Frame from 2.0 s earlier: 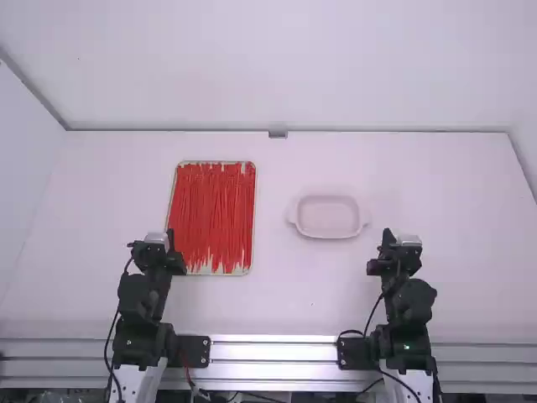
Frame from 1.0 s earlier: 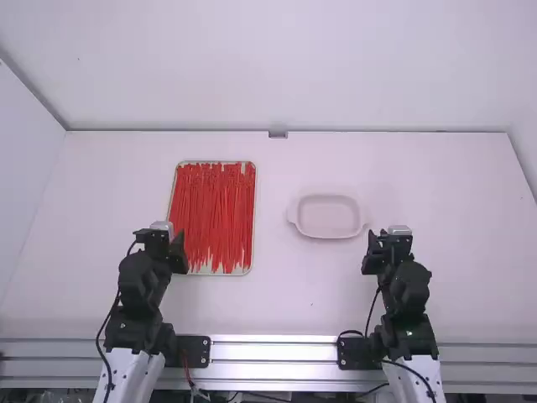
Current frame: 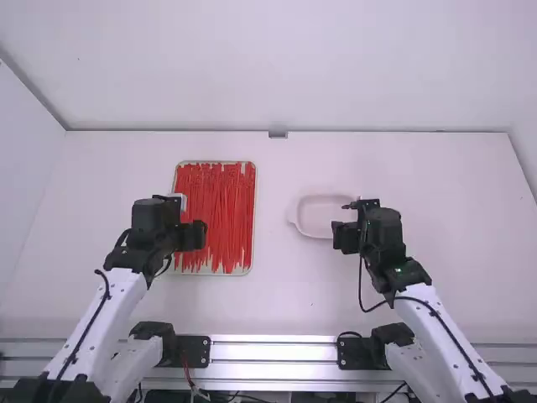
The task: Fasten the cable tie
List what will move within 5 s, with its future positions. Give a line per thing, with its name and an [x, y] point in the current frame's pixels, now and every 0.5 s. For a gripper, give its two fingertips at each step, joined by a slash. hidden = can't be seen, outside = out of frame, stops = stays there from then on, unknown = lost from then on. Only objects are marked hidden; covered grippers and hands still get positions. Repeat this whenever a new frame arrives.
robot's left gripper: [178, 227]/[207, 227] [185, 225]/[216, 224] [186, 221]/[217, 220] [186, 207]/[217, 206] [193, 185]/[224, 183] [211, 177]/[241, 179] [207, 175]/[238, 176] [205, 176]/[236, 175] [205, 182]/[235, 180] [208, 185]/[238, 182] [213, 186]/[234, 183]
robot's right gripper: [332, 223]/[362, 220] [319, 223]/[352, 218] [318, 223]/[351, 218] [318, 223]/[351, 218] [317, 223]/[350, 218] [317, 223]/[351, 218] [318, 223]/[351, 218] [318, 223]/[351, 218] [315, 223]/[347, 217] [297, 225]/[328, 214] [293, 225]/[323, 214]

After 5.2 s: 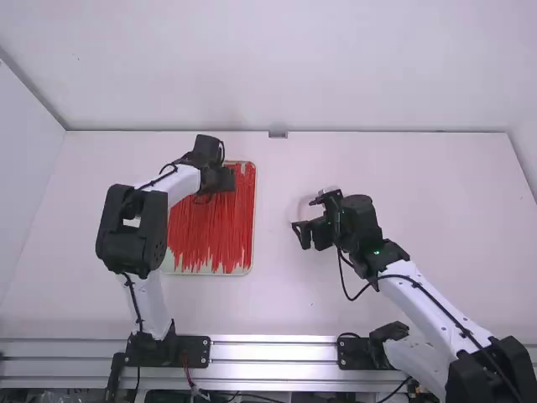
robot's left gripper: [214, 184]/[233, 182] [215, 185]/[229, 183] [219, 187]/[227, 185] [216, 184]/[225, 183] [225, 184]/[230, 184] stops

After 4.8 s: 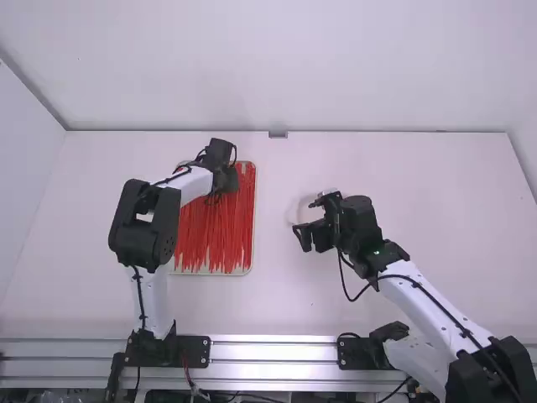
red cable tie: [224, 217] [223, 218] [222, 217] [222, 213] [214, 207] [205, 211] [206, 218] [223, 218] [239, 215] [256, 211] [268, 204]
robot's left gripper: [223, 183]/[227, 183] [224, 185]/[226, 184] [220, 185]/[221, 185] [217, 171]/[218, 171] [204, 145]/[205, 145] [187, 152]/[188, 152] [197, 172]/[198, 172] [226, 161]/[227, 161] [241, 155]/[242, 155] [254, 159]/[255, 159] [260, 161]/[261, 162]
robot's right gripper: [294, 229]/[323, 217] [294, 228]/[323, 217] [294, 228]/[323, 217] [293, 227]/[323, 215] [294, 226]/[324, 214] [295, 223]/[324, 212] [288, 216]/[314, 201] [279, 208]/[298, 185] [263, 201]/[285, 180] [248, 198]/[266, 180] [255, 189]/[256, 188]

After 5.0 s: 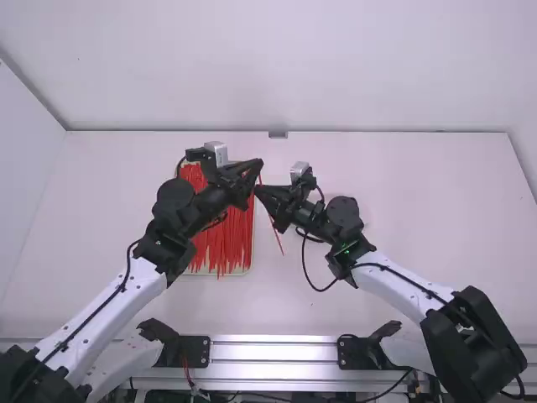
red cable tie: [268, 204] [269, 210] [291, 204] [321, 193] [315, 191] [299, 193] [290, 194] [288, 193] [288, 192] [286, 192] [283, 192]
robot's left gripper: [260, 161]/[261, 162] [261, 160]/[267, 161] [234, 153]/[259, 157] [219, 143]/[241, 160] [240, 134]/[250, 168] [275, 137]/[272, 177] [292, 147]/[289, 170] [292, 155]/[290, 164] [295, 159]/[294, 166] [295, 163]/[295, 163] [294, 157]/[294, 157]
robot's right gripper: [255, 189]/[256, 188] [258, 187]/[258, 187] [281, 180]/[281, 180] [310, 172]/[310, 172] [305, 175]/[305, 175] [290, 175]/[290, 175] [280, 179]/[280, 179] [280, 179]/[280, 179] [280, 179]/[280, 179] [280, 178]/[280, 178] [274, 199]/[285, 158]

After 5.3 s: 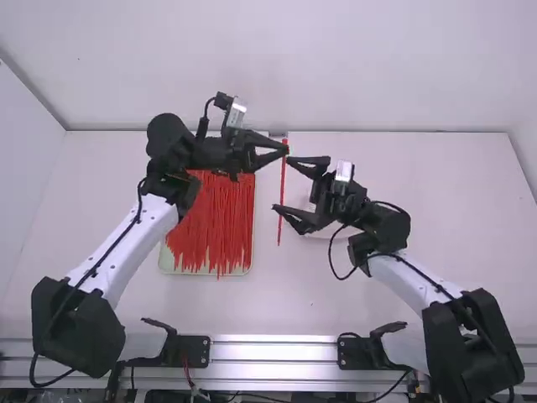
red cable tie: [282, 191] [271, 180] [272, 176] [274, 183] [275, 191] [279, 193] stops
robot's left gripper: [287, 148]/[287, 148] [270, 133]/[270, 133] [275, 121]/[275, 121] [277, 127]/[277, 127] [277, 135]/[277, 135] [280, 137]/[280, 137] [281, 139]/[281, 139] [281, 139]/[281, 139] [285, 140]/[285, 140] stops
robot's right gripper: [276, 205]/[287, 161] [288, 198]/[301, 158] [278, 230]/[282, 182] [290, 243]/[287, 204] [291, 239]/[292, 213] [277, 243]/[279, 225] [276, 232]/[277, 227] [276, 227]/[276, 225] stops

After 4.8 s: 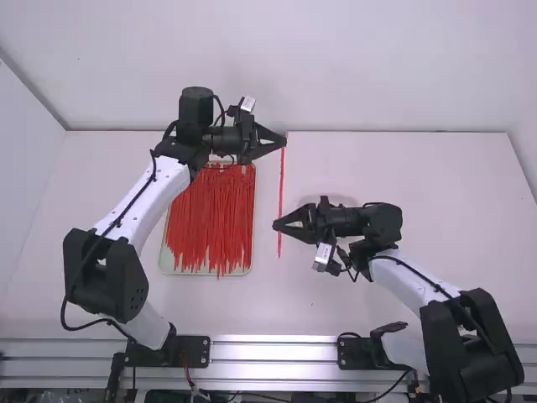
red cable tie: [281, 195] [282, 195] [281, 190] [281, 185] [282, 175] [281, 170] [278, 173] [274, 176] stops
robot's left gripper: [286, 141]/[286, 141] [286, 141]/[286, 141] [286, 142]/[286, 142] [286, 141]/[286, 141] [287, 138]/[287, 138] [290, 126]/[290, 126] [290, 142]/[290, 142] [275, 147]/[275, 147] [276, 150]/[276, 150] [284, 156]/[284, 156] [284, 156]/[284, 156]
robot's right gripper: [275, 226]/[275, 225] [277, 222]/[277, 222] [276, 218]/[276, 218] [274, 216]/[274, 216] [275, 209]/[275, 209] [283, 187]/[283, 187] [271, 191]/[271, 191] [269, 192]/[269, 192] stops

